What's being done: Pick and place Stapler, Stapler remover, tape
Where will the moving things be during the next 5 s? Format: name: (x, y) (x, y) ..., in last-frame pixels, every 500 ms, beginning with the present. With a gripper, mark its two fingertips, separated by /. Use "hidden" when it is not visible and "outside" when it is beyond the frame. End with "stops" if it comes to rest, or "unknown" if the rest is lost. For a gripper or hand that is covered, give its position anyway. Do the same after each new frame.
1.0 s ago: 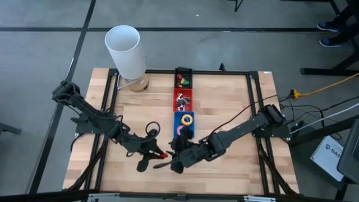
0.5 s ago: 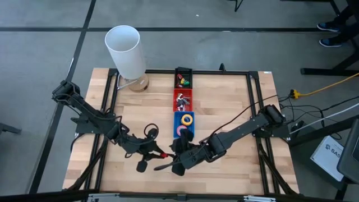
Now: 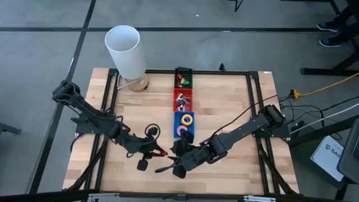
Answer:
small red stapler: (163, 153) (164, 152) (166, 150) (167, 149) hidden hidden hidden hidden hidden (186, 76) hidden
robot's left gripper: (165, 152)/(164, 155) (169, 150)/(168, 153) (168, 150)/(168, 153) (169, 148)/(168, 152) (166, 135)/(165, 142) (159, 124)/(158, 132) (154, 114)/(155, 121) (149, 105)/(151, 113) (154, 120)/(153, 128) (144, 116)/(143, 123) (138, 114)/(137, 120)
robot's right gripper: (168, 156)/(170, 148) (168, 154)/(170, 147) (168, 151)/(169, 147) (168, 149)/(169, 147) (172, 143)/(172, 141) (176, 117)/(177, 115) (183, 90)/(184, 88) (184, 79)/(185, 77) (183, 81)/(185, 77) (187, 87)/(187, 82) (182, 84)/(182, 77)

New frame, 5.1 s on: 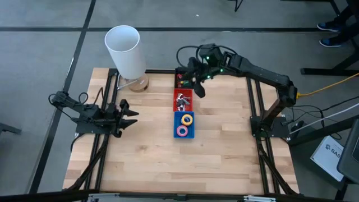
robot's right gripper: (180, 87)/(180, 80) (177, 99)/(174, 92) (178, 110)/(176, 103) (206, 125)/(204, 118) (220, 135)/(218, 129) (224, 127)/(222, 121) (223, 118)/(222, 112) stops

